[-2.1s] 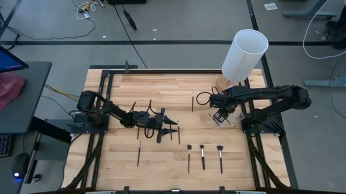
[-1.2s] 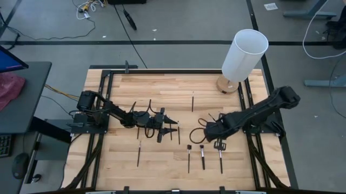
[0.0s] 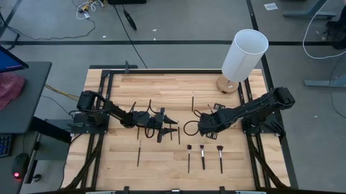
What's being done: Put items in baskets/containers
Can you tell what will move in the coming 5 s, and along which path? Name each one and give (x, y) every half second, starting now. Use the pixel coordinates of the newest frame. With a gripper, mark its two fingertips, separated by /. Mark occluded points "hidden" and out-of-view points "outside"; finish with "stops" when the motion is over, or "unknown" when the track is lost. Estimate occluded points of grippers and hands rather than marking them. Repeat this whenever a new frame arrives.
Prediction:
fan-shaped makeup brush: (221, 159) (221, 159) (221, 159) (221, 159) (221, 158) (218, 157) (219, 154) (216, 148) (203, 144) (197, 141) (194, 140)
robot's left gripper: (178, 124)/(177, 130) (177, 125)/(177, 131) (177, 125)/(177, 131) (177, 124)/(177, 131) (177, 124)/(177, 130) (177, 124)/(177, 130) (177, 124)/(177, 130) (178, 125)/(177, 131) (180, 131)/(178, 138) (188, 135)/(185, 142) (190, 133)/(188, 138)
robot's right gripper: (212, 120)/(212, 120) (200, 138)/(200, 138) (226, 160)/(229, 158) (219, 164)/(225, 158) (215, 159)/(220, 155) (215, 156)/(217, 155) (218, 155)/(219, 155) (210, 147)/(210, 146) (199, 140)/(199, 140) (192, 141)/(192, 140) (190, 139)/(190, 138)

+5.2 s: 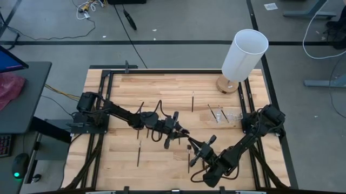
fan-shaped makeup brush: (192, 140) (193, 139) (193, 139) (193, 140) (193, 140) (198, 138) (222, 121) (235, 112) (235, 112) (232, 113) (232, 114)
robot's left gripper: (189, 134)/(189, 136) (189, 136)/(189, 137) (189, 133)/(189, 134) (188, 135)/(188, 136) (188, 135)/(188, 136) (188, 127)/(187, 134) (181, 119)/(180, 128) stops
robot's right gripper: (188, 138)/(189, 138) (186, 142)/(188, 139) (181, 139)/(183, 135) (182, 139)/(183, 137) (183, 140)/(184, 138) (188, 136)/(188, 136) (215, 117)/(216, 117) (231, 105)/(232, 105) (230, 108)/(230, 107) (229, 109)/(230, 108) (227, 110)/(230, 108)

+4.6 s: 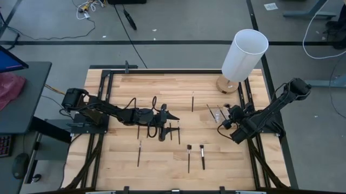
fan-shaped makeup brush: (232, 113) (232, 114) (232, 115) (230, 120) (231, 117) (234, 113) hidden (232, 111) stops
robot's left gripper: (179, 119)/(179, 128) (179, 119)/(179, 128) (180, 120)/(179, 129) (180, 120)/(179, 129) (180, 120)/(179, 129) (180, 120)/(179, 129) (180, 120)/(179, 129) (173, 123)/(173, 132) (140, 125)/(144, 132) (134, 120)/(141, 125) (134, 121)/(139, 124)
robot's right gripper: (228, 109)/(230, 108) (227, 110)/(230, 108) (227, 110)/(230, 107) (217, 123)/(218, 119) (214, 133)/(215, 130) (231, 123)/(231, 123) (226, 107)/(226, 107) (197, 115)/(197, 115) (186, 127)/(186, 127) stops

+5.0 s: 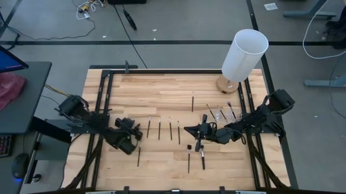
thin black makeup brush: (135, 131) (135, 131) (125, 139) (120, 143) (121, 141) (125, 131) (128, 122) (129, 123) (129, 123) (129, 122) (132, 125)
robot's left gripper: (134, 121)/(139, 124) (133, 121)/(137, 124) (121, 131)/(125, 136) (121, 137)/(124, 145) (124, 137)/(125, 138) (133, 124)/(133, 124) (134, 119)/(135, 120) (133, 119)/(136, 123) (130, 119)/(133, 122) (131, 120)/(131, 121) (133, 122)/(134, 123)

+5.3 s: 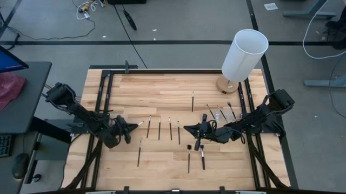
thin black makeup brush: (134, 127) (146, 129) (158, 131) (160, 131) (161, 131) (179, 130) (212, 123) (224, 117) (222, 113) stops
robot's left gripper: (137, 126)/(138, 126) (148, 130)/(148, 131) (163, 132)/(163, 133) (165, 131)/(164, 132) (165, 130)/(165, 131) (165, 129)/(164, 135) (164, 127)/(164, 134) (164, 126)/(164, 133) stops
robot's right gripper: (184, 127)/(184, 127) (181, 133)/(182, 131) (169, 137)/(170, 130) (167, 134)/(168, 129) (167, 132)/(167, 131) (178, 130)/(178, 130) (214, 123)/(214, 123) (231, 109)/(231, 109) (226, 110)/(226, 110) (221, 111)/(221, 110) (222, 114)/(222, 113)

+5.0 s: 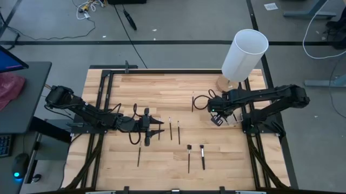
thin black makeup brush: (159, 129) (159, 129) (159, 129) (159, 129) (159, 129) (159, 129) (160, 129) (160, 129) (161, 129) (164, 129) (167, 130)
robot's left gripper: (164, 123)/(164, 130) (164, 123)/(164, 130) (164, 123)/(164, 130) (157, 128)/(158, 135) (146, 129)/(149, 134) (146, 125)/(150, 129) (144, 123)/(148, 128) (147, 124)/(149, 129) (150, 125)/(150, 128) (150, 127)/(150, 127) (152, 127)/(152, 128)
robot's right gripper: (222, 114)/(222, 113) (220, 114)/(223, 110) (205, 117)/(208, 112) (182, 146)/(181, 140) (176, 135)/(178, 129) (174, 135)/(176, 127) (174, 138)/(175, 130) (172, 133)/(174, 126) (172, 135)/(174, 127) (172, 136)/(174, 129) (173, 138)/(174, 130)

